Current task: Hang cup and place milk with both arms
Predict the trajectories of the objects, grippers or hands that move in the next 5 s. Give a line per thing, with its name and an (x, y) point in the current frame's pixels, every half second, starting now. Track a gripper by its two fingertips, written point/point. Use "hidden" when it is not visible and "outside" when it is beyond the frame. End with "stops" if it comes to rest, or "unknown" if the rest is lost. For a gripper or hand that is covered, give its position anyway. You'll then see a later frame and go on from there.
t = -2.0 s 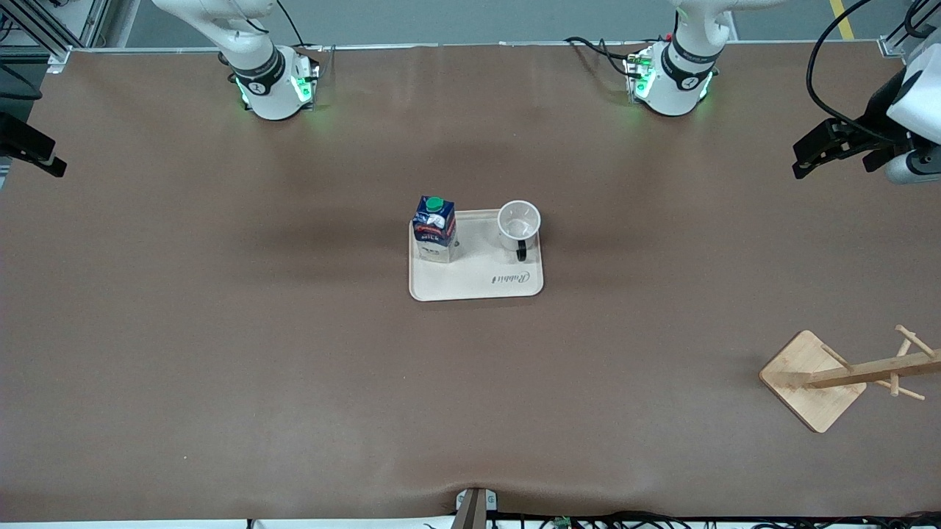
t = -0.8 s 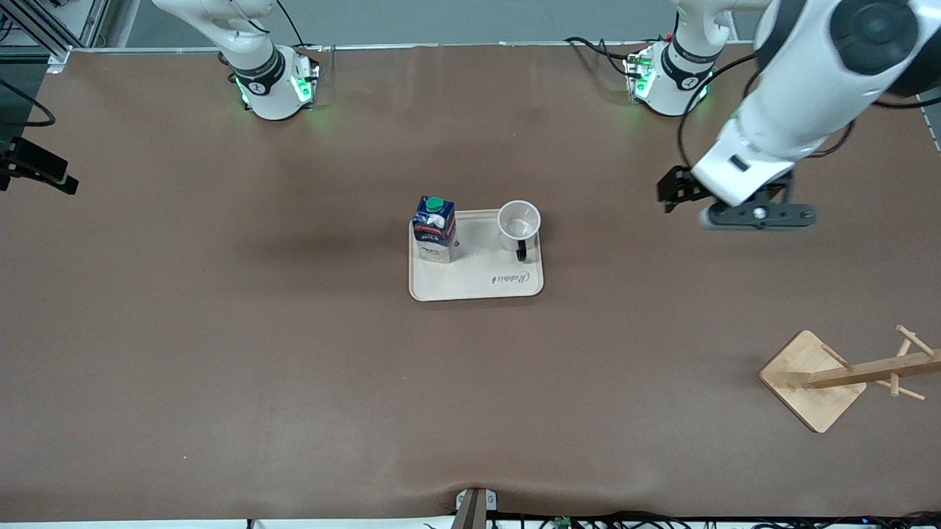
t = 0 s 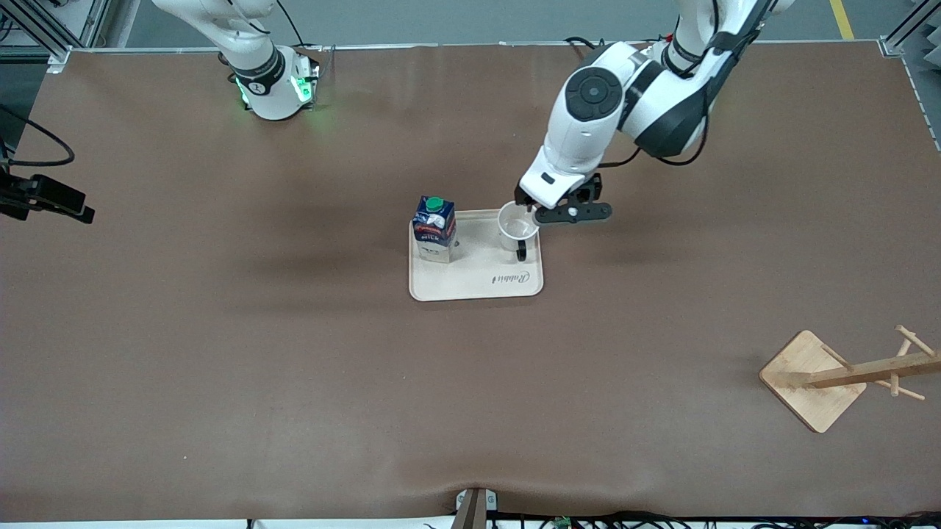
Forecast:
blue and white milk carton: (434, 229) (434, 229) (434, 229) (434, 229) (434, 229) (434, 229) (434, 230) (419, 232) (351, 238) (233, 244) (190, 245)
white smiley mug with black handle: (519, 228) (519, 228) (519, 228) (512, 234) (532, 238) (624, 253) (700, 263) (766, 267) (817, 273) (844, 286) (861, 297)
robot's left gripper: (530, 208)/(574, 205) (518, 217)/(557, 213) (525, 221)/(547, 219) (528, 229)/(530, 229) (554, 228)/(557, 228) (655, 248)/(658, 247) (733, 265)/(736, 265) (797, 269)/(800, 269) (850, 274)/(853, 275) (874, 290)/(877, 290) (889, 304)/(892, 305)
robot's right gripper: (28, 214)/(89, 217) (65, 231)/(120, 235) (103, 230)/(150, 234) (177, 224)/(225, 227) (292, 221)/(339, 229) (384, 215)/(427, 228) (406, 213)/(447, 225) (411, 217)/(437, 227) (332, 221)/(357, 231) (172, 241)/(199, 249) (145, 250)/(171, 255)

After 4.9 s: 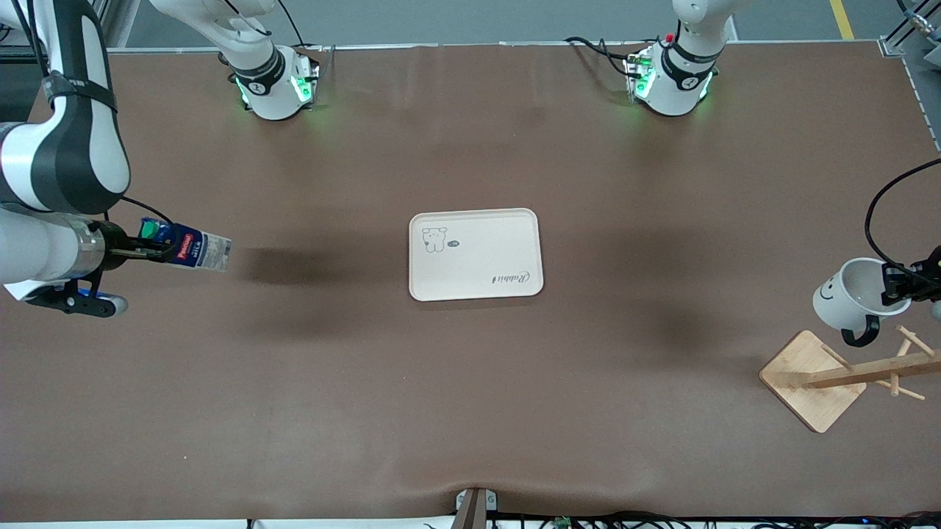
blue and white milk carton: (188, 245) (195, 242) (203, 239) stops
white smiley mug with black handle: (857, 297) (871, 296) (885, 295) (897, 295) (895, 299) (887, 347) (879, 359) (878, 348) stops
robot's left gripper: (886, 301)/(889, 301) (899, 307)/(902, 308) (911, 306)/(915, 307) (930, 300)/(933, 301) (928, 305)/(931, 306) (914, 308)/(937, 314) (892, 292)/outside (894, 249)/outside (863, 225)/(929, 217) (833, 191)/(905, 187) (811, 167)/(878, 164)
robot's right gripper: (142, 243)/(170, 249) (148, 244)/(172, 247) (162, 235)/(184, 238) (149, 232)/(191, 238) (143, 234)/(186, 240) (113, 233)/(161, 239) (57, 237)/(112, 244) (61, 207)/(118, 212) outside/(64, 193) (16, 171)/(84, 166) outside/(68, 155)

